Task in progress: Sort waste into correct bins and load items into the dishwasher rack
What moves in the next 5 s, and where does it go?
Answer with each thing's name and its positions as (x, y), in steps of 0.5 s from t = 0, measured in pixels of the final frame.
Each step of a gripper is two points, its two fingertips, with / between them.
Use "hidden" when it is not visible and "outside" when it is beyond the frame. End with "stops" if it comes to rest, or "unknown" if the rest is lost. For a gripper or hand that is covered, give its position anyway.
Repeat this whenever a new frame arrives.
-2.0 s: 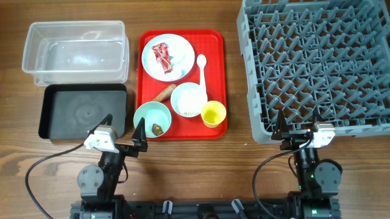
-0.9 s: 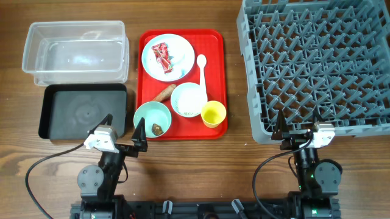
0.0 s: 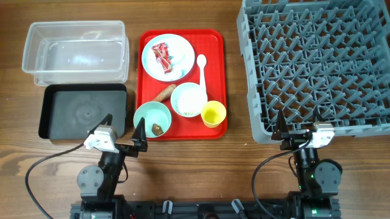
red wrapper: (162, 57) (162, 57) (162, 57) (162, 57) (162, 57) (162, 57) hidden hidden hidden (115, 37) (89, 42)
crumpled white napkin: (174, 63) (174, 63) (174, 63) (174, 63) (174, 63) (174, 63) (174, 63) (173, 64) (159, 57) (127, 41) (106, 46)
robot's left gripper: (111, 114)/(142, 118) (109, 111)/(140, 116) (97, 100)/(133, 104) (101, 67)/(136, 68) (145, 42)/(174, 45) (157, 44)/(183, 46) (157, 56)/(182, 60) (173, 63)/(174, 63) (165, 61)/(165, 61) (121, 19)/(121, 19) (77, 34)/(77, 33)
robot's right gripper: (280, 111)/(313, 110) (282, 109)/(317, 106) (289, 101)/(329, 96) (286, 82)/(324, 77) (273, 82)/(306, 79) (270, 86)/(300, 85) stops

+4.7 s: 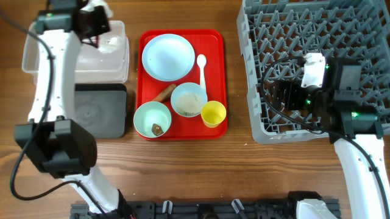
red wrapper: (93, 38) (87, 45) (81, 53) (78, 58) hidden (78, 58) stops
crumpled white napkin: (108, 41) (104, 48) (101, 55) (98, 60) hidden (98, 60) stops
mint green bowl: (152, 119) (152, 119) (152, 119) (152, 119) (152, 119) (152, 119) (150, 120) (148, 122) (139, 99) (115, 98) (91, 96)
brown food scrap: (157, 129) (157, 129) (157, 129) (157, 129) (157, 129) (157, 129) (157, 129) (155, 130) (144, 106) hidden hidden
robot's left gripper: (99, 23)/(99, 23) (69, 46)/(93, 37) (71, 53)/(98, 43) (97, 63)/(129, 54) (134, 98)/(165, 92) (159, 119)/(181, 123) (170, 126)/(171, 126) (168, 126)/(168, 126) (157, 97)/(157, 97) (99, 79)/(99, 79) (81, 85)/(81, 85)

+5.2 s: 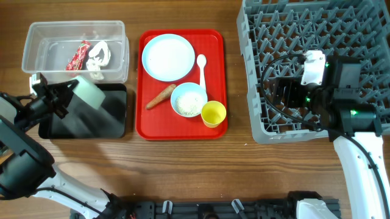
mint green bowl: (89, 92) (87, 90) (93, 78) (138, 104) (155, 117) (156, 119) stops
robot's left gripper: (78, 81)/(78, 81) (77, 80)/(77, 80) (93, 70)/(93, 70) (156, 102)/(157, 102) (173, 119)/(175, 119) (170, 109)/(187, 111) (180, 102)/(201, 120) (185, 101)/(198, 118) (188, 109)/(195, 119) (189, 108)/(196, 118) (193, 113)/(194, 114)

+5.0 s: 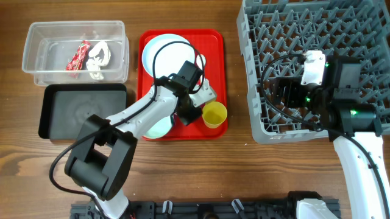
light blue bowl: (188, 99) (186, 97) (173, 86) (129, 87) (96, 94) (96, 97) (95, 92) (83, 88) (71, 85) (70, 85) (79, 86)
white rice: hidden hidden hidden (119, 91) (89, 101) (89, 103) (91, 112) (88, 112) stops
robot's left gripper: (193, 113)/(194, 114) (195, 110)/(195, 110) (201, 90)/(201, 90) (152, 74)/(152, 74) (105, 84)/(105, 84) (99, 86)/(99, 86) (93, 81)/(93, 81) (77, 78)/(77, 78) (58, 76)/(58, 76) stops

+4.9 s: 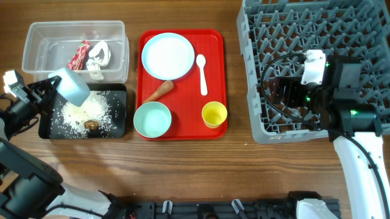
light blue bowl: (71, 86) (111, 83) (150, 80) (180, 93) (190, 103) stops
orange carrot: (158, 92) hidden hidden hidden hidden (158, 92) (158, 92) (158, 92) (158, 92) (157, 87) (138, 74)
robot's left gripper: (60, 78)/(60, 78) (97, 68)/(97, 68) (185, 79)/(185, 79) (198, 103)/(198, 103) (195, 100)/(204, 105) (165, 78)/(179, 86) (157, 86)/(166, 91) (158, 91)/(167, 96) (162, 91)/(164, 93) (161, 87)/(164, 89) (141, 64)/(146, 65)

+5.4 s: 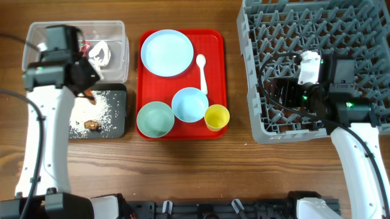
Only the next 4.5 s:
orange carrot: (85, 89) (84, 109) (87, 111) (88, 111) hidden hidden hidden (88, 111) stops
yellow cup: (217, 117) (217, 117) (217, 117) (217, 117) (217, 117) (217, 117) (217, 117) (217, 117) (216, 117) (211, 104)
robot's left gripper: (77, 82)/(81, 80) (79, 110)/(81, 107) (82, 116)/(86, 107) (73, 95)/(86, 80) (132, 93)/(150, 90) (151, 94)/(169, 95) (194, 93)/(208, 99) (203, 102)/(214, 106) (210, 112)/(210, 112) (202, 105)/(202, 105)
robot's right gripper: (268, 86)/(298, 86) (268, 86)/(298, 86) (267, 87)/(297, 87) (267, 87)/(297, 87) (266, 86)/(295, 86) (247, 75)/(269, 74) (247, 74)/(272, 76) (259, 74)/(287, 80) (259, 76)/(287, 83) (250, 69)/(276, 72)

